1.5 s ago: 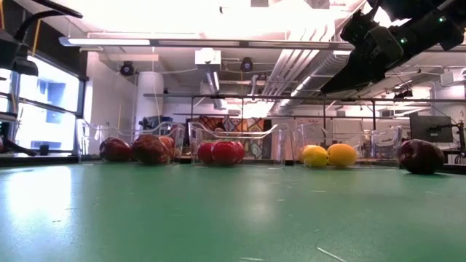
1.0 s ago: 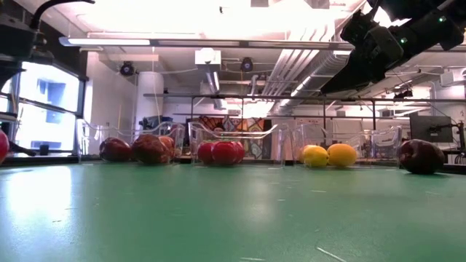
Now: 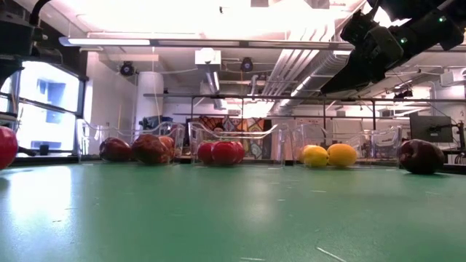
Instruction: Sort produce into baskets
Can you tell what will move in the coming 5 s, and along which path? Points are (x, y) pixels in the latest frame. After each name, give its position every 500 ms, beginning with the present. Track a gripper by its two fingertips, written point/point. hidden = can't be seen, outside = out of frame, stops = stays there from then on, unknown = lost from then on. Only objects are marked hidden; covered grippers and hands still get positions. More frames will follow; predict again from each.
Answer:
red tomato: (0, 148) (53, 139) (106, 130) (154, 129) (185, 139) (181, 152) (183, 152) (180, 152) (178, 152) (176, 151) (177, 147)
robot's left gripper: outside outside (76, 99)/(76, 99) (159, 106)/(159, 106) (194, 91)/(194, 91) (198, 95)/(198, 95) (194, 74)/(194, 74) (182, 61)/(182, 61) (173, 74)/(173, 74) (172, 78)/(172, 78) (171, 80)/(171, 80)
robot's right gripper: (322, 92)/(321, 92) (321, 92)/(321, 92) (321, 92)/(321, 92) (322, 92)/(322, 92) (322, 92)/(322, 92) (322, 93)/(322, 93) (282, 104)/(282, 104) (210, 121)/(221, 120) (173, 142)/(191, 131) (166, 164)/(184, 149) (167, 160)/(180, 149)

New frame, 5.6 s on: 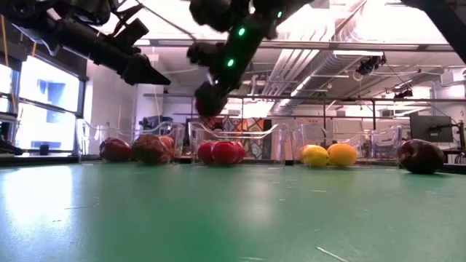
red tomato: (210, 103) (243, 112) (253, 127) (252, 137) (252, 140) (252, 142) (252, 141) (254, 137) (259, 142) (267, 152) (264, 153)
robot's right gripper: (206, 113)/(215, 102) (243, 118)/(254, 114) (250, 131)/(256, 126) (251, 144)/(254, 137) (251, 154)/(255, 147) (251, 152)/(255, 144) (256, 152)/(259, 141) (259, 147)/(261, 135) (257, 143)/(263, 139) (248, 138)/(260, 134) (249, 110)/(253, 109)

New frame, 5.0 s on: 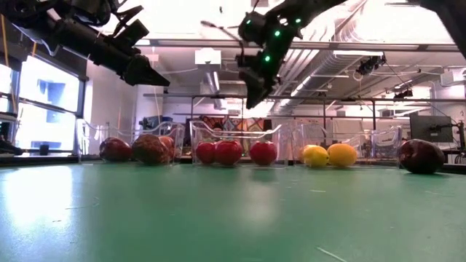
robot's right gripper: (249, 110)/(253, 109) (273, 97)/(273, 97) (336, 99)/(336, 99) (399, 124)/(399, 124) (423, 138)/(423, 138) (419, 145)/(419, 145) (388, 147)/(388, 147) (367, 127)/(367, 127) (398, 132)/(400, 132) (422, 134)/(422, 134) (410, 133)/(410, 133)

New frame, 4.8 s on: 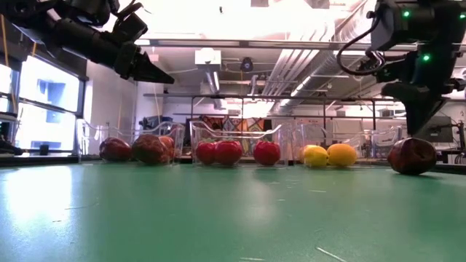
robot's right gripper: (413, 134)/(413, 134) (408, 131)/(408, 131) (413, 137)/(413, 137) (417, 139)/(417, 139) (434, 143)/(434, 143) (418, 121)/(418, 121) (400, 130)/(400, 130) (402, 141)/(402, 141) (401, 143)/(401, 143) (374, 140)/(374, 140) (399, 104)/(402, 109)

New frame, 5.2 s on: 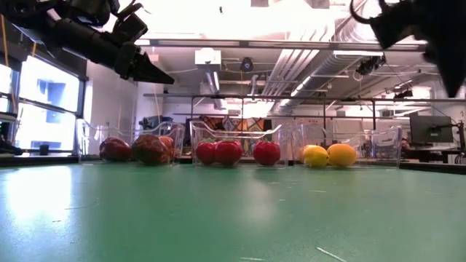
robot's right gripper: (448, 88)/(450, 98) outside outside outside outside outside outside outside outside outside (406, 97)/(393, 103)

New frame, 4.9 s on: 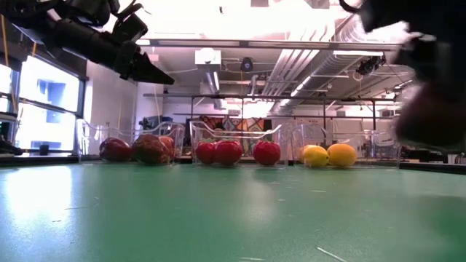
dark red apple: (434, 118) (311, 95) (237, 69) (237, 38) (236, 24) (236, 20) (236, 15) (236, 14) (237, 19) (237, 24) (209, 44)
robot's left gripper: (173, 82)/(173, 82) (175, 79)/(175, 79) (192, 66)/(191, 60) (211, 52)/(210, 45) (214, 27)/(209, 12) (216, 19)/(211, 1) (230, 17)/outside (231, 19)/(227, 1) (231, 20)/(228, 4) (230, 26)/(227, 11) (214, 40)/(215, 31)
robot's right gripper: (456, 103)/(437, 112) (268, 93)/(271, 94) (241, 72)/(244, 75) (244, 31)/(245, 38) (244, 21)/(244, 29) (243, 10)/(243, 20) (244, 10)/(243, 20) (244, 11)/(243, 21) (243, 12)/(243, 25) (251, 7)/(251, 22) (264, 23)/(265, 33)

